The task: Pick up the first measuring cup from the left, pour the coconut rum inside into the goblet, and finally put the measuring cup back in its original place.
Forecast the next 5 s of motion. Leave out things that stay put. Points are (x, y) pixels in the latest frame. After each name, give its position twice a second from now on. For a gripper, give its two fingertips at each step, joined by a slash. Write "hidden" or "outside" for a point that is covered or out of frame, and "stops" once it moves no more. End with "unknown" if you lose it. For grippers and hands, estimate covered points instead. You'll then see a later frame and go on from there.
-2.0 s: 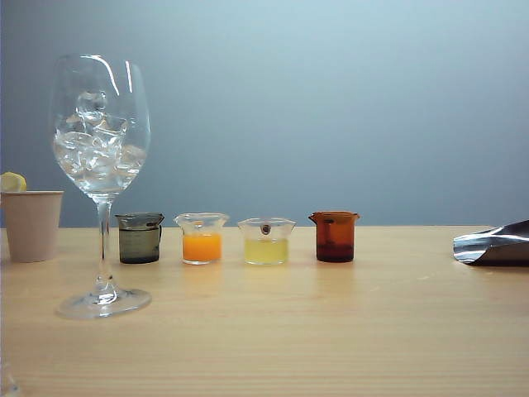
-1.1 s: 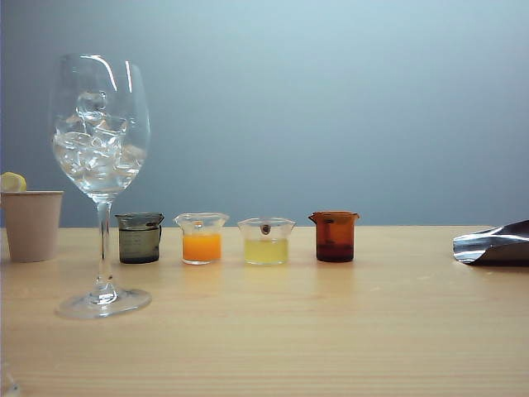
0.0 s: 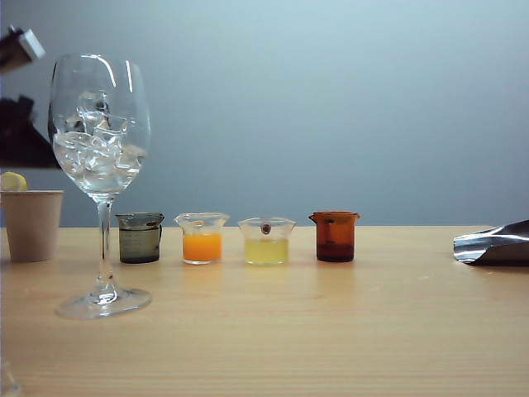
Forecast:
dark gray measuring cup: (140, 237) (140, 237) (140, 237) (140, 237) (140, 237) (140, 237) (140, 237) (139, 237) (136, 234) (135, 227) (135, 202)
robot's left gripper: (66, 166)/(68, 166) (88, 228)/(100, 227) (83, 232)/(128, 238) (115, 246)/(160, 250) (117, 234)/(162, 238) (119, 244)/(165, 245) (130, 245)/(176, 245) (126, 246)/(173, 247) (135, 245)/(163, 246) (138, 234)/(163, 235) (140, 203)/(165, 204)

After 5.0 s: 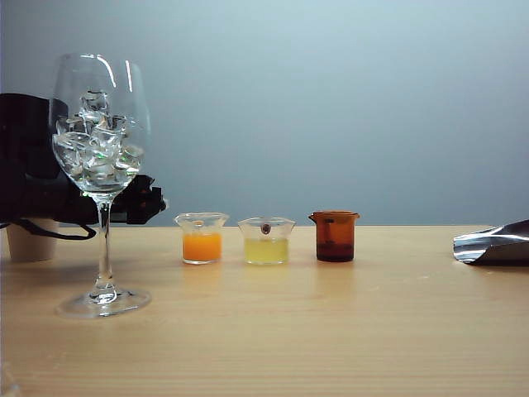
dark gray measuring cup: (135, 200) (121, 169) (105, 125) (66, 76) (47, 51) (47, 46) (49, 44) (60, 35) (74, 27) (76, 21) (75, 15)
robot's left gripper: (140, 202)/(165, 203) (124, 173)/(149, 173) (115, 136)/(140, 136) (72, 90)/(98, 88) (69, 69)/(93, 67) (75, 72)/(95, 67) (80, 69)/(97, 67) (85, 54)/(99, 55) (104, 43)/(116, 47) (105, 32)/(116, 44) (104, 20)/(113, 35)

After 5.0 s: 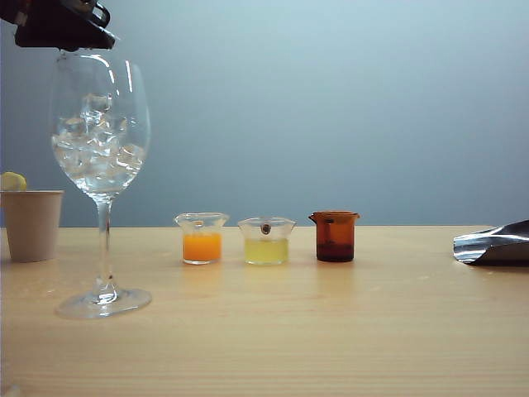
dark gray measuring cup: (75, 15) (77, 7) (79, 6) (80, 5) (80, 5) (81, 5) (88, 1) stops
robot's left gripper: (104, 18)/(113, 34) (107, 8)/(115, 26) (104, 9)/(110, 33) (112, 6)/(115, 34) (112, 5)/(114, 35) (110, 6)/(110, 40) outside/(130, 32) (130, 2)/(123, 41) (125, 2)/(116, 42) (124, 1)/(114, 41) (122, 3)/(111, 43)

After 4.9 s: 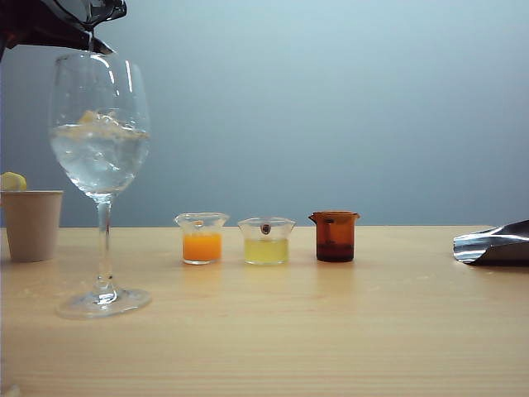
dark gray measuring cup: (83, 1) (89, 1) (93, 3) (95, 4) (98, 3) (104, 0) (97, 30) (88, 65) (94, 109) (113, 157) (120, 195)
robot's left gripper: (124, 1)/(113, 41) (127, 3)/(116, 43) (135, 1)/(123, 42) (140, 5)/(126, 47) (139, 6)/(128, 46) outside/(144, 9) (92, 30)/(114, 40) (97, 76)/(119, 76) (117, 130)/(138, 128) (137, 169)/(158, 168) (141, 208)/(161, 207)

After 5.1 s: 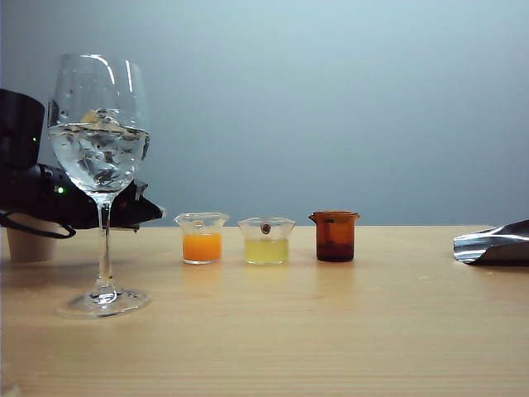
dark gray measuring cup: (122, 203) (124, 226) (129, 232) (130, 235) (131, 237) (132, 237) (135, 237) stops
robot's left gripper: (141, 213)/(162, 212) (143, 243)/(164, 243) (145, 240)/(166, 241) (136, 243)/(176, 241) (138, 243)/(178, 235) (123, 249)/(165, 239) (122, 252)/(159, 233) (102, 249)/(142, 230) (83, 212)/(126, 196) (65, 135)/(73, 132) (6, 24)/(8, 23)

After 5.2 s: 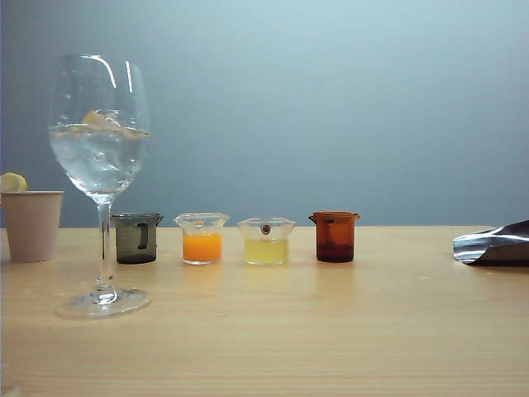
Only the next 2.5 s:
robot's right gripper: outside (477, 42)/(477, 42) (498, 129)/(498, 129) (507, 140)/(508, 141) outside outside

